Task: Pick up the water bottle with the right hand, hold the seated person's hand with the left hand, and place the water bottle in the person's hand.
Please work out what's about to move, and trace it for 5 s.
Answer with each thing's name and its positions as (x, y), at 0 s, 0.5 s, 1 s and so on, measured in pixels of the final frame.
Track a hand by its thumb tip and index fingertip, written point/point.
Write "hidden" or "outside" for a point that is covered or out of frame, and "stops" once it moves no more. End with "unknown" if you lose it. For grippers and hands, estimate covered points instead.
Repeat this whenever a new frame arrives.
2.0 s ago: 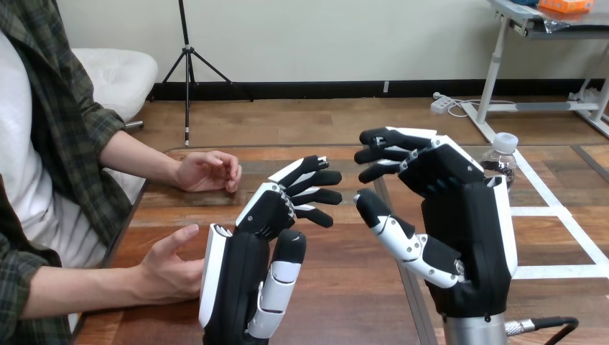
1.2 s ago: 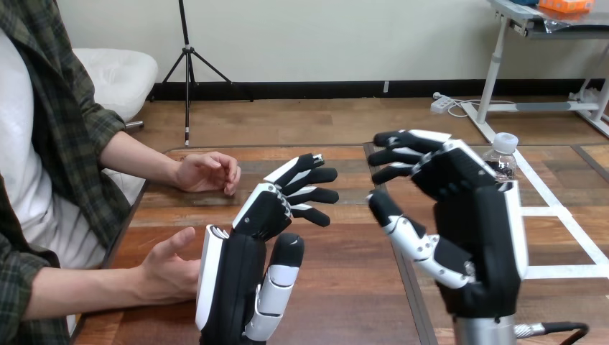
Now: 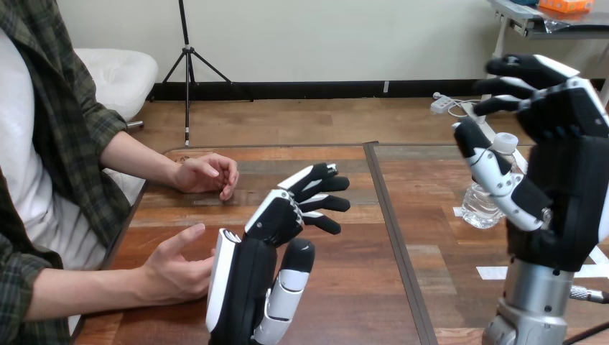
right robot hand: (460, 122)/(487, 66) (475, 124)/(512, 76) (468, 135)/(516, 84) (463, 139)/(532, 75) (459, 143)/(539, 76) (455, 147)/(545, 78) (451, 151)/(551, 81) (451, 151)/(549, 85) (453, 153)/(546, 92) (457, 157)/(543, 106) (459, 161)/(542, 114)
human hand (person's right) on the left: (203, 227)/(224, 255) (206, 227)/(225, 254) (206, 227)/(224, 249) (206, 227)/(222, 246) (206, 227)/(221, 246) (206, 227)/(221, 246) (206, 227)/(221, 246) (206, 227)/(220, 246) stops

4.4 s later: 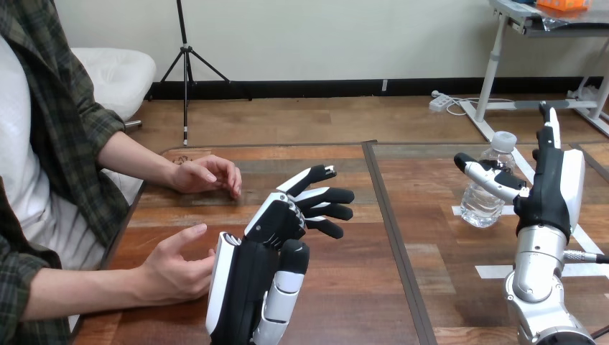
clear water bottle: (490, 183) (490, 183) (490, 183) (490, 183) (488, 182) (488, 182) (488, 182) (488, 182) (479, 185) (472, 186) (471, 185)
right robot hand: (457, 156)/(543, 104) (459, 160)/(542, 113) (461, 164)/(541, 122) (462, 167)/(540, 129) (461, 167)/(535, 130) (453, 167)/(524, 126) (449, 168)/(518, 123) (448, 165)/(513, 117) (448, 166)/(495, 127) (448, 169)/(483, 131) (453, 176)/(486, 129)

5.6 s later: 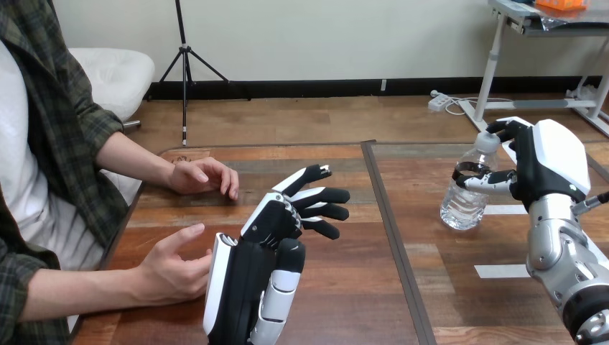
clear water bottle: (470, 183) (470, 184) (470, 184) (471, 183) (468, 184) (464, 189) (463, 195) (461, 200) (460, 204) stops
right robot hand: (457, 180)/(487, 129) (453, 179)/(481, 128) (450, 180)/(477, 127) (447, 180)/(474, 126) (442, 177)/(467, 125) (436, 176)/(460, 126) (434, 185)/(457, 136) (433, 196)/(456, 146) (431, 201)/(454, 150) (433, 197)/(460, 143) (434, 187)/(472, 127)

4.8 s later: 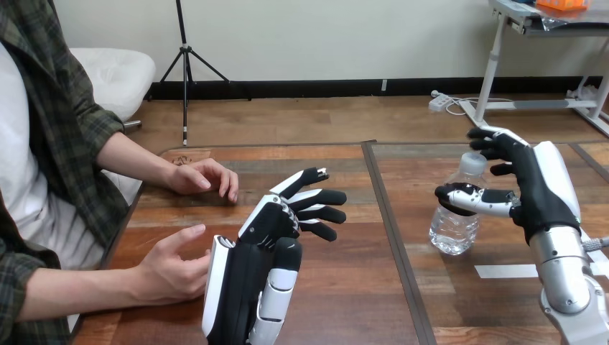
clear water bottle: (460, 205) (460, 205) (457, 204) (451, 202) (449, 201) (447, 200) (446, 200) (445, 200) (443, 200) (441, 200) (438, 201)
right robot hand: (437, 191)/(468, 133) (430, 183)/(479, 118) (420, 190)/(476, 130) (416, 211)/(476, 159) (414, 222)/(472, 176) (412, 227)/(469, 186) (414, 221)/(468, 186) (417, 207)/(469, 185) (417, 196)/(469, 184) (412, 191)/(464, 184) (405, 190)/(455, 183)

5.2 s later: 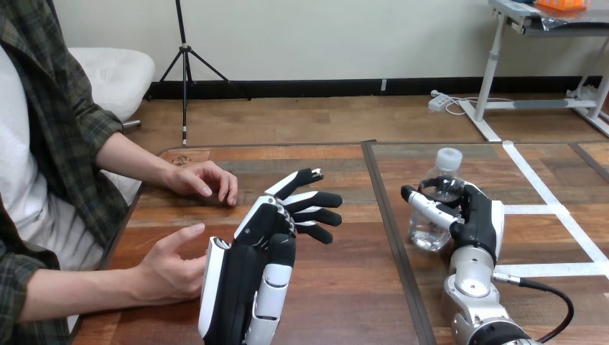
clear water bottle: (437, 201) (427, 206) (425, 205) (424, 205) (422, 205) (424, 201) (424, 189) (419, 180) (414, 177) (411, 178) (402, 179)
left robot hand: (283, 235)/(322, 173) (283, 235)/(322, 174) (279, 234)/(322, 180) (275, 232)/(322, 185) (272, 231)/(322, 194) (270, 230)/(321, 197) (267, 229)/(317, 197) (266, 223)/(314, 191) (282, 227)/(304, 186) (273, 250)/(256, 183) (213, 270)/(185, 185)
right robot hand: (403, 190)/(451, 182) (395, 191)/(434, 182) (392, 190)/(430, 182) (389, 190)/(427, 181) (387, 190)/(424, 180) (388, 186)/(424, 173) (387, 176)/(421, 160) (381, 169)/(415, 151) (375, 169)/(407, 147) (371, 173)/(399, 148) (361, 176)/(387, 148)
human hand (person's right) on the left: (203, 227)/(220, 246) (203, 227)/(220, 246) (203, 227)/(220, 246) (203, 227)/(221, 246) (204, 227)/(221, 246) (206, 228)/(221, 246) (207, 228)/(222, 245) (207, 228)/(222, 244) (207, 229)/(222, 243) (212, 231)/(222, 242) (218, 233)/(223, 241)
human hand (person's left) on the right: (210, 194)/(222, 199) (211, 194)/(223, 199) (212, 195)/(223, 199) (212, 195)/(224, 198) (212, 195)/(225, 198) (213, 190)/(226, 193) (215, 179)/(226, 185) (215, 172)/(226, 181) (217, 168)/(227, 177) (220, 166)/(229, 175) (222, 167)/(230, 175)

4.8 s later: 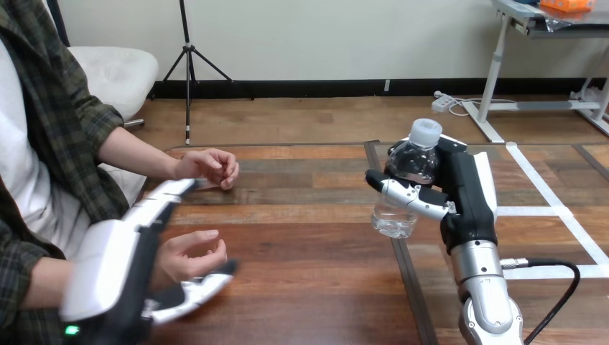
clear water bottle: (408, 179) (393, 178) (384, 177) (380, 176) stops
left robot hand: (235, 263)/(206, 181) (181, 281)/(153, 190) (143, 300)/(117, 204) (131, 322)/(112, 228) (136, 332)/(126, 242) (146, 331)/(141, 244) (151, 326)/(147, 241) (153, 321)/(150, 239) (155, 316)/(153, 238) (156, 313)/(154, 239) (157, 313)/(153, 245)
right robot hand: (367, 175)/(393, 149) (352, 177)/(377, 148) (342, 177)/(366, 147) (339, 177)/(361, 147) (337, 179)/(358, 149) stops

